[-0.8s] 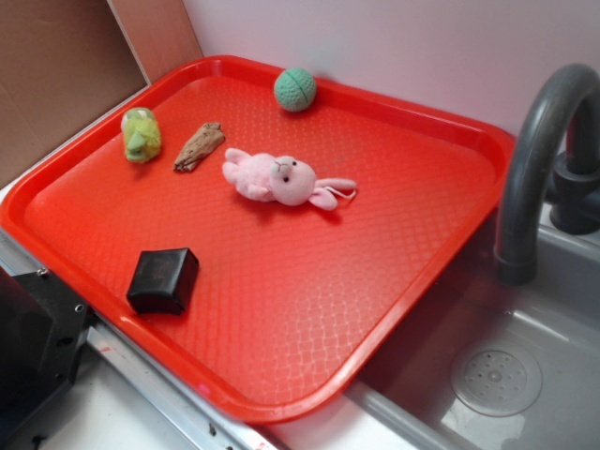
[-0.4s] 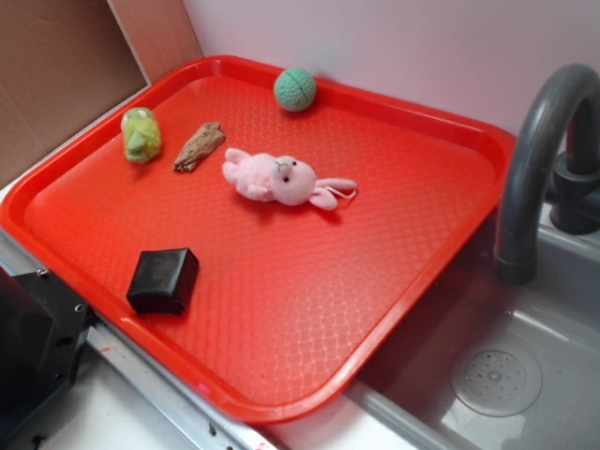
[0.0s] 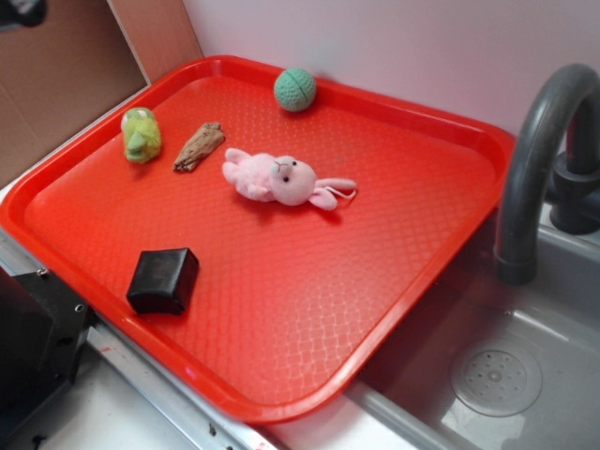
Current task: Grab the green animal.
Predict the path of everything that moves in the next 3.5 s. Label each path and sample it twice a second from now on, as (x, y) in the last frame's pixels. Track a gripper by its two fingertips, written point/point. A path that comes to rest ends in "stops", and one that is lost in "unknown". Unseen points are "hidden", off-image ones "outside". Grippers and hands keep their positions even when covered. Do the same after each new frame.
green plush animal: (141, 135) (141, 135) (141, 135) (141, 135) (137, 136) (132, 137) (116, 96) (100, 48)
robot's right gripper: outside/(23, 19) (29, 63)/(104, 34) (76, 95)/(138, 62) (100, 123)/(158, 96) (120, 155)/(175, 130) (128, 159)/(164, 143) (110, 121)/(146, 108) (120, 76)/(160, 71)

